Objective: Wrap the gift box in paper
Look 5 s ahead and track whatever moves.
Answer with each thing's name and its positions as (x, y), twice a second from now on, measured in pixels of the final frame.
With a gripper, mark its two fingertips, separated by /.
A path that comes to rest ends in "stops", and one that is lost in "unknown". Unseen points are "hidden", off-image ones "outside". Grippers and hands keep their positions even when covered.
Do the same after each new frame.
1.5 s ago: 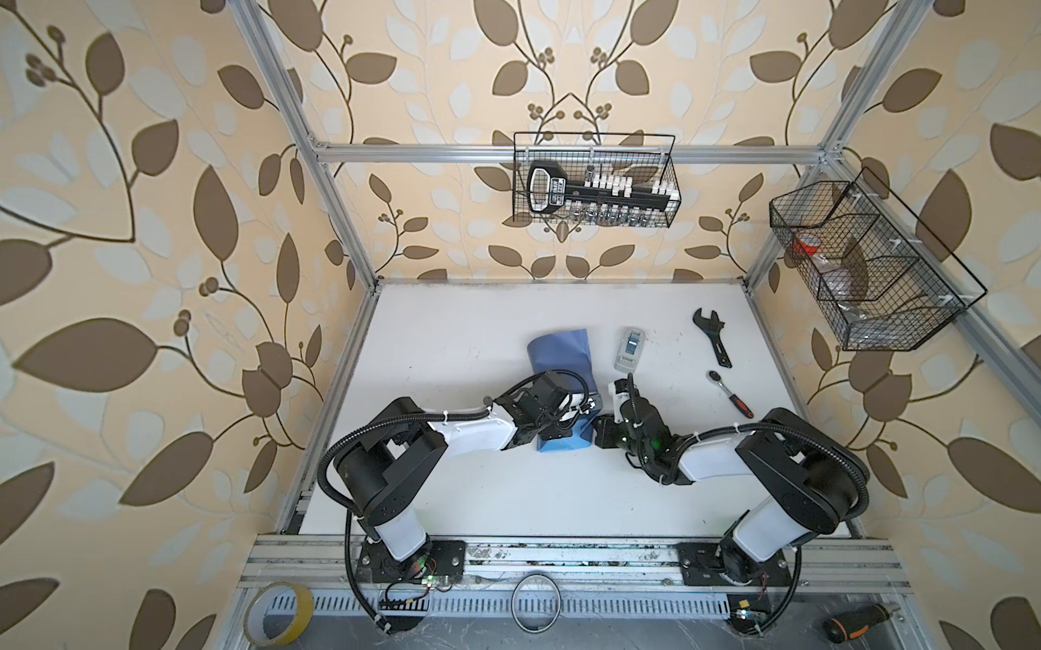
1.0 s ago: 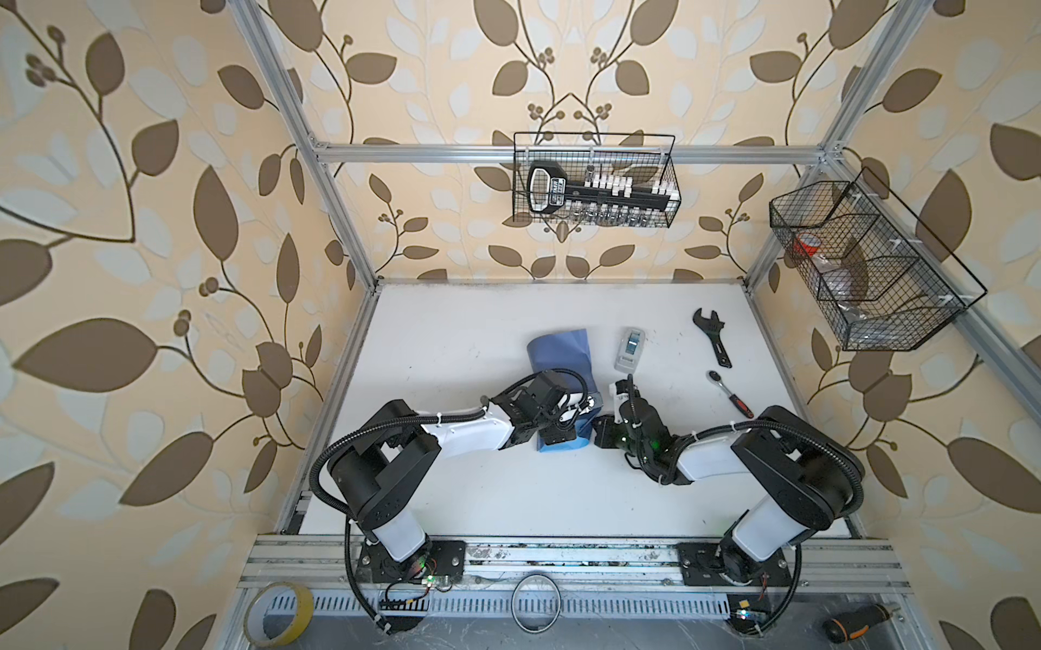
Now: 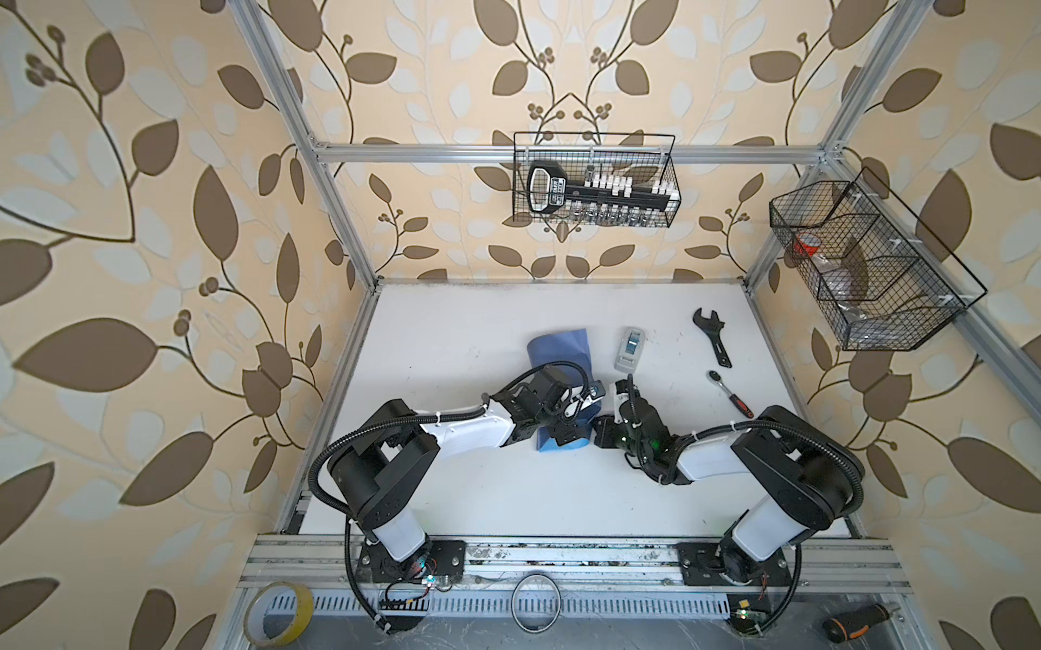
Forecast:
left gripper: (587, 422)/(581, 429) (587, 422)/(581, 429) (582, 413)/(575, 419) (574, 396)/(567, 402) stops

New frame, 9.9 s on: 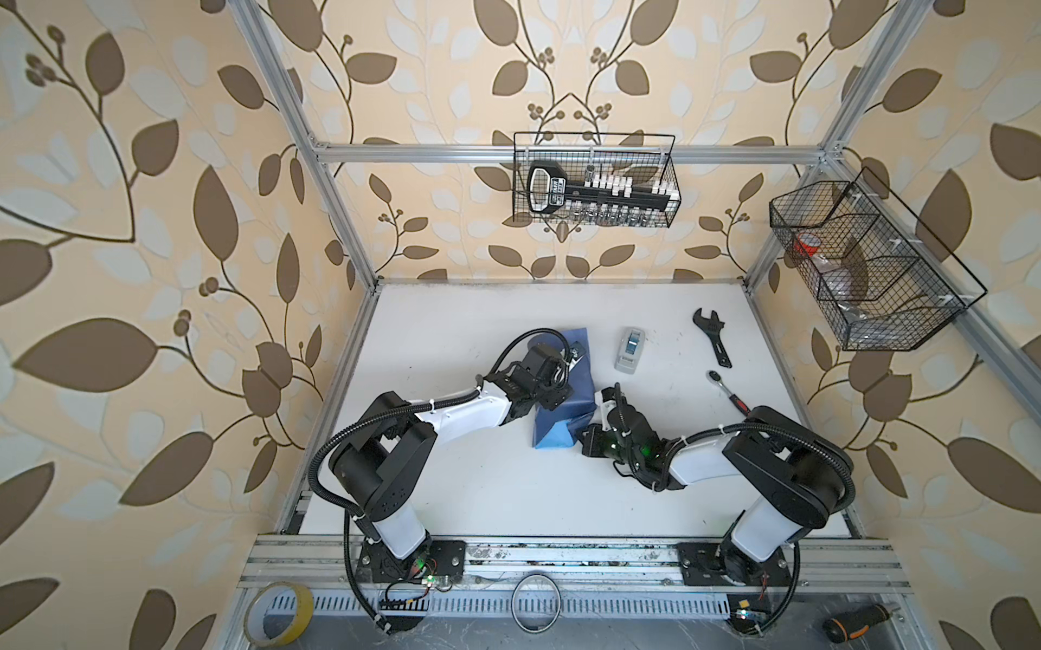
left gripper: (571, 390)/(564, 396) (571, 390)/(564, 396) (569, 390)/(563, 396) (545, 397)/(541, 404) (522, 413)/(520, 419) (532, 403)/(530, 409) (556, 377)/(553, 384) (563, 372)/(560, 379) stops
right gripper: (574, 431)/(574, 437) (581, 422)/(581, 429) (590, 409)/(590, 416) (587, 384)/(587, 391) (587, 386)/(587, 393) (596, 399)/(596, 405) (586, 421)/(586, 428) (574, 427)/(574, 434) (574, 422)/(574, 429) stops

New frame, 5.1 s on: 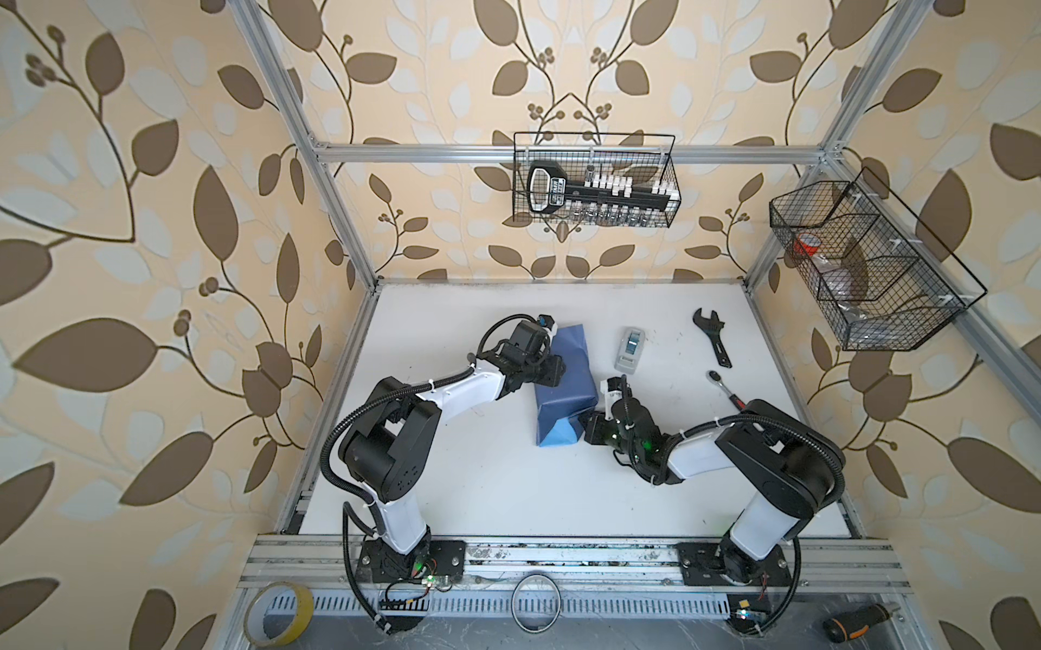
left gripper: (564, 370)/(561, 377) (564, 370)/(561, 377) (564, 370)/(561, 377) (568, 369)/(565, 376) (544, 392)/(542, 398) (526, 420)/(524, 426) (541, 429)/(540, 435) (550, 429)/(549, 434) (555, 425)/(554, 430) (556, 423)/(554, 428) (538, 428)/(536, 433)
right gripper: (579, 418)/(579, 424) (579, 422)/(579, 429) (577, 434)/(577, 440) (588, 425)/(588, 431) (590, 398)/(590, 405) (586, 379)/(586, 385) (579, 384)/(579, 391) stops

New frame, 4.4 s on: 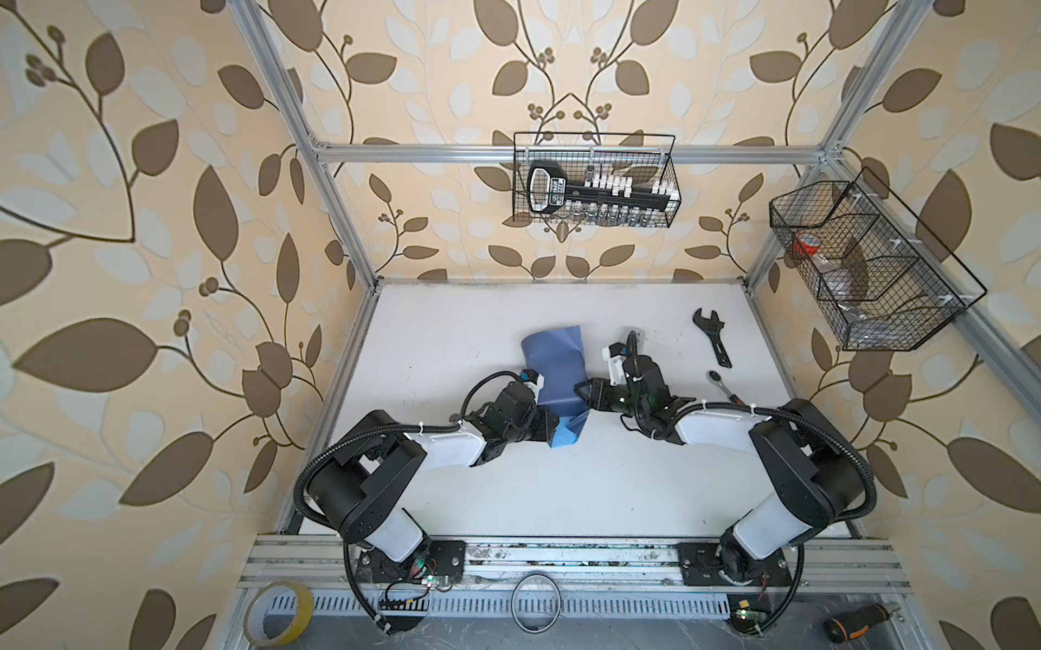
left gripper: (560, 422)/(558, 427) (542, 427)/(540, 432) (524, 432)/(522, 437) (542, 434)/(540, 439) (550, 429)/(548, 434) stops

